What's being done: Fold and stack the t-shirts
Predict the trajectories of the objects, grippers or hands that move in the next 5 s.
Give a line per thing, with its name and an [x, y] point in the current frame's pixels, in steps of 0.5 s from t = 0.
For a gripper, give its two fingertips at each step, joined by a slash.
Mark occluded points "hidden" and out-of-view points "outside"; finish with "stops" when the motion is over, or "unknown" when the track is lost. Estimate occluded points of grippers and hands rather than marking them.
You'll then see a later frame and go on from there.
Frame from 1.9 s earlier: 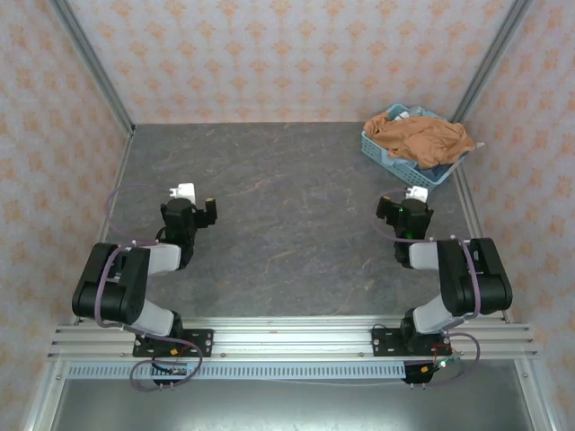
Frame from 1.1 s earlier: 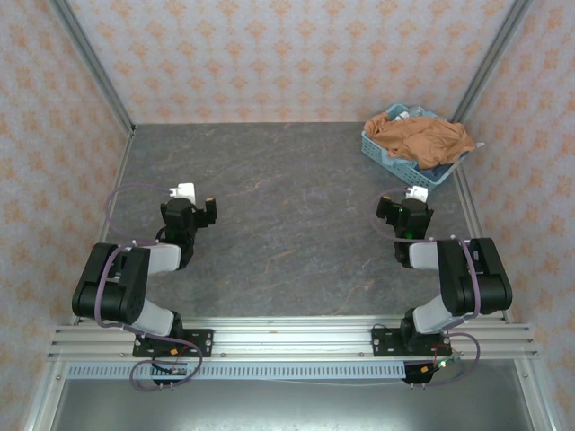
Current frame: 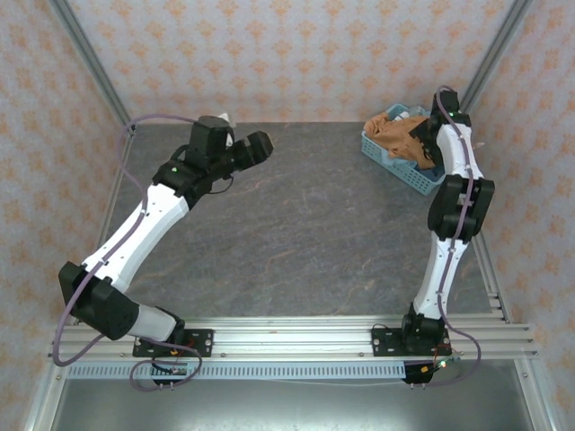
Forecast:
orange printed t-shirt: [420, 139] [417, 141] [376, 151] [291, 200] [258, 220] [258, 220] [255, 219] [240, 216] [236, 229] [236, 224] [246, 213]
robot's left gripper: [241, 154]/[267, 143] [259, 157]/[281, 148] [231, 164]/[258, 154] [190, 189]/[220, 177] [248, 210]/[279, 210] [278, 202]/[306, 210] [282, 188]/[282, 188] [206, 140]/[206, 140] [199, 168]/[200, 168] [203, 158]/[203, 158] [204, 157]/[204, 157]
robot's right gripper: [415, 138]/[435, 154] [425, 142]/[425, 142] [372, 102]/[372, 102] [257, 200]/[279, 196] [324, 187]/[344, 193] [334, 191]/[352, 201] [341, 215]/[357, 224] [314, 212]/[330, 220] [266, 188]/[282, 201] [276, 221]/[292, 236] [283, 256]/[293, 263]

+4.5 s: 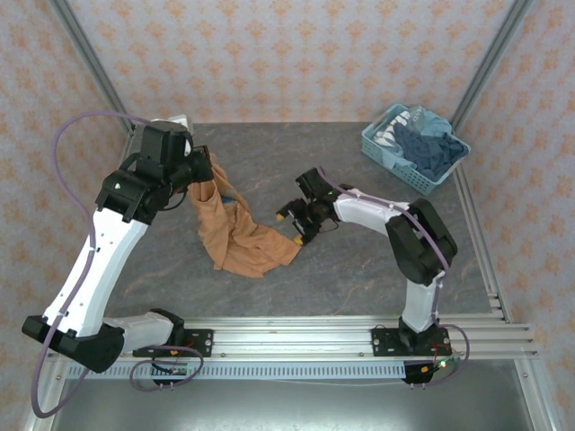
orange printed t-shirt: [236, 224] [246, 213] [255, 202] [265, 190] [270, 211] [271, 219] [271, 219] [272, 221] [273, 223] [273, 225] [261, 207]
robot's left gripper: [203, 158]/[203, 158] [204, 157]/[204, 157] [204, 142]/[205, 142] [186, 149]/[186, 149] [192, 212]/[214, 205] [242, 271]/[263, 266] [255, 275]/[267, 273] [218, 266]/[218, 266] [193, 282]/[193, 282] [194, 280]/[194, 280] [185, 195]/[185, 195]
robot's right gripper: [276, 222]/[292, 237] [283, 257]/[292, 263] [333, 199]/[333, 199] [371, 188]/[371, 188] [359, 228]/[359, 228] [357, 223]/[357, 223] [358, 223]/[358, 223] [363, 224]/[363, 224] [364, 249]/[382, 258] [360, 255]/[369, 260] [354, 154]/[354, 154]

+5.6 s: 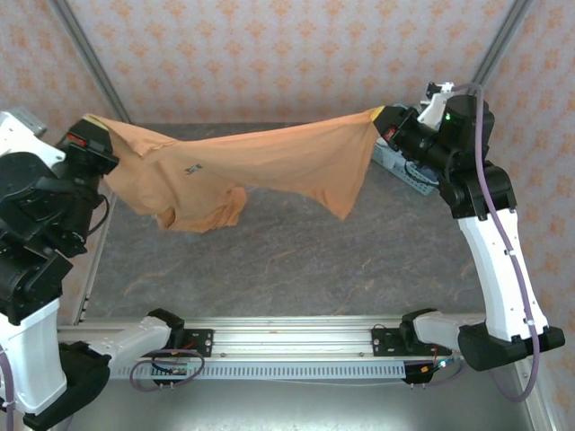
orange printed t-shirt: [235, 167] [252, 190] [261, 45] [260, 163] [266, 195] [275, 206] [283, 216] [283, 210] [283, 204] stops
robot's left gripper: [97, 122]/[97, 122] [157, 74]/[157, 74] [114, 20]/[114, 20] [200, 243]/[200, 243] [207, 273]/[207, 273] [214, 285]/[214, 285] [220, 293]/[236, 283] [203, 270]/[209, 263] [196, 224]/[205, 218] [191, 258]/[206, 246] [210, 268]/[220, 254]
robot's right gripper: [371, 114]/[371, 114] [326, 81]/[326, 81] [395, 5]/[395, 5] [351, 200]/[351, 200] [364, 238]/[364, 238] [376, 246]/[376, 246] [387, 255]/[390, 256] [378, 252]/[387, 257] [371, 239]/[378, 243] [372, 231]/[387, 238] [372, 252]/[386, 260]

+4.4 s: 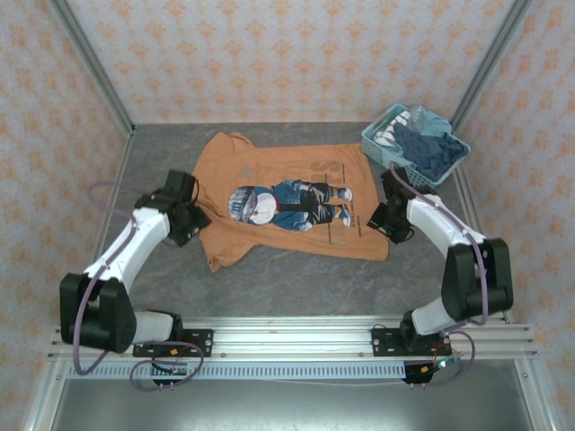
orange printed t-shirt: [283, 199] [282, 200] [282, 201] [282, 206] [283, 215] [284, 215] [285, 207] stops
robot's left gripper: [189, 235]/[204, 224] [207, 267]/[219, 252] [219, 266]/[219, 266] [228, 286]/[228, 286] [242, 302]/[242, 302] [240, 262]/[240, 262] [225, 215]/[225, 215] [224, 198]/[224, 198] [225, 195]/[226, 195] [188, 236]/[211, 230] [197, 260]/[211, 252]
robot's right gripper: [371, 229]/[385, 235] [371, 253]/[386, 261] [375, 252]/[388, 261] [378, 260]/[383, 264] [385, 266]/[385, 266] [383, 253]/[383, 253] [384, 231]/[384, 231] [382, 219]/[382, 219] [379, 217]/[379, 217] [379, 216]/[393, 226] [374, 236]/[387, 245]

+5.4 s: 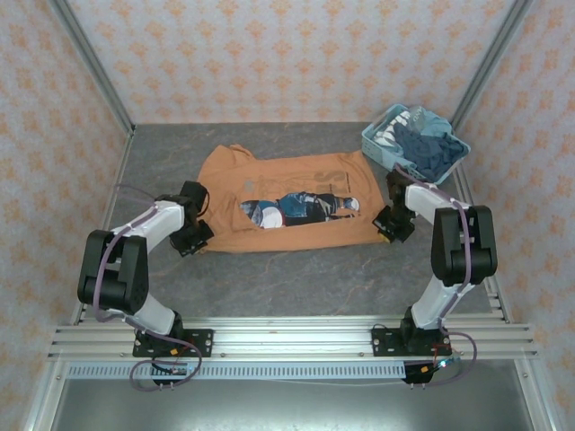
orange printed t-shirt: [285, 203] [287, 215] [287, 216] [287, 216] [287, 216] [287, 216] [287, 215] [287, 215] [287, 215] [289, 220] [288, 221]
robot's left gripper: [199, 248]/[199, 248] [191, 263]/[191, 263] [180, 249]/[198, 239] [218, 238]/[233, 227] [231, 244]/[242, 237] [248, 222]/[248, 222] [263, 222]/[270, 221] [252, 218]/[262, 217] [205, 255]/[208, 254] [190, 269]/[191, 269] [208, 239]/[213, 235]
robot's right gripper: [383, 238]/[383, 238] [386, 255]/[387, 255] [385, 237]/[396, 244] [376, 227]/[381, 232] [382, 231]/[384, 233] [380, 218]/[385, 222] [378, 219]/[383, 224] [373, 226]/[378, 231] [375, 240]/[379, 244] [381, 251]/[387, 255] [376, 239]/[381, 242]

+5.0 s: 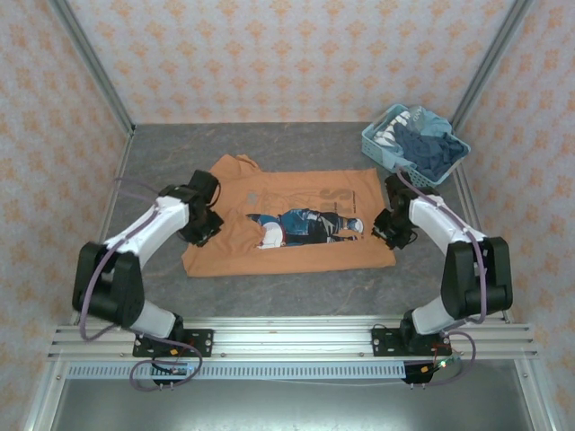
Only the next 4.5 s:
orange printed t-shirt: [288, 221] [285, 230] [281, 238] [279, 243] stops
robot's left gripper: [207, 239]/[212, 235] [218, 244]/[222, 241] [197, 258]/[206, 253] [206, 166]/[220, 158] [225, 171]/[238, 166] [231, 175]/[240, 173] [237, 177]/[237, 177] [254, 175]/[254, 175] [251, 180]/[268, 183] [219, 158]/[235, 156]
robot's right gripper: [376, 239]/[381, 242] [372, 247]/[378, 250] [366, 262]/[375, 269] [361, 175]/[373, 181] [363, 180]/[375, 185] [363, 177]/[375, 182] [364, 170]/[375, 176] [364, 173]/[376, 179] [363, 176]/[375, 182] [357, 179]/[369, 185]

